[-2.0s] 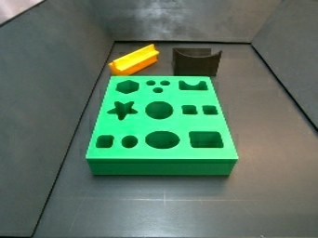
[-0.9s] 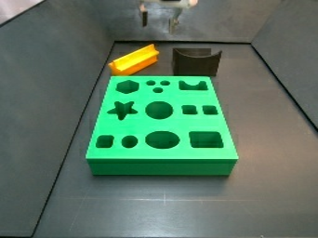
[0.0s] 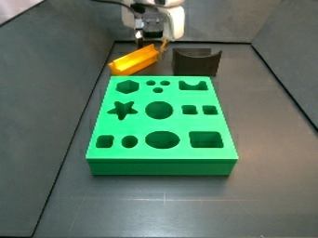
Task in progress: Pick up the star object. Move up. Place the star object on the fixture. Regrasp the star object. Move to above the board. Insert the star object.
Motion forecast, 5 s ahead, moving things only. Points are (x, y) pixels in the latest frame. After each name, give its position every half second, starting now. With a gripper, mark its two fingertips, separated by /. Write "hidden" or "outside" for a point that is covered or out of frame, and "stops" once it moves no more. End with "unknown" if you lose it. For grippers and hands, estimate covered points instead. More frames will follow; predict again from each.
yellow star peg: (134, 61) (134, 61) (134, 61) (133, 54) (132, 44) (130, 35) (127, 14) (132, 6) (160, 17) (181, 20) (200, 8)
gripper: (162, 60)/(142, 52) (156, 60)/(147, 57) (156, 61)/(147, 58) (154, 60)/(145, 57) (154, 50)/(146, 46) (155, 35)/(146, 32) (155, 14)/(145, 11) (158, 5)/(146, 3) (175, 13)/(162, 13) (189, 16)/(176, 17) (205, 11)/(191, 12)

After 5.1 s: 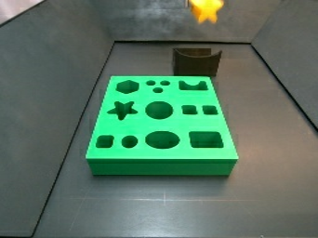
yellow star peg: (204, 5) (205, 0) (203, 0) (202, 19) (200, 37) (197, 47) stops
gripper: (207, 7)/(192, 8) (206, 3)/(192, 4) (205, 14)/(191, 13) (202, 42)/(189, 42) (202, 60)/(189, 60) (209, 60)/(182, 60) (214, 42)/(185, 42) (220, 23)/(188, 22) outside outside outside

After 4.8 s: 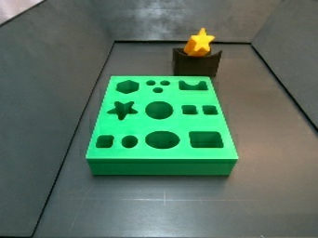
yellow star peg: (197, 47) (197, 47) (197, 47) (197, 47) (197, 47) (197, 47) (197, 47) (197, 47) (193, 41) (189, 21) hidden
gripper: outside outside outside outside outside outside (220, 26)/(186, 25) (216, 46)/(185, 46) (205, 43)/(190, 43) (199, 19)/(183, 19) outside

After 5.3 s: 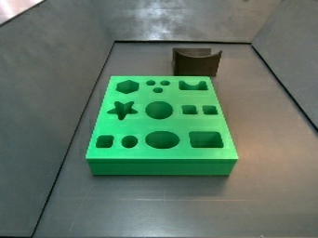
yellow star peg: hidden hidden (166, 0) (162, 0) (160, 1) (160, 8) (159, 18) (154, 24) (144, 33) (132, 46) (127, 54)
gripper: outside outside outside outside outside outside outside outside (148, 9)/(124, 1) (141, 35)/(120, 28) (135, 42)/(114, 34)

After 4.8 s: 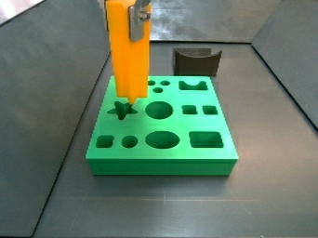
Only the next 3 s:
yellow star peg: (129, 51) (124, 58) (120, 62) (119, 68) (118, 77) (117, 86) (116, 95)
gripper: (138, 39)/(117, 31) (131, 49)/(111, 41) (125, 55)/(106, 46) (124, 60)/(105, 52) (124, 66)/(105, 58) (123, 80)/(105, 72) (122, 91)/(106, 84)

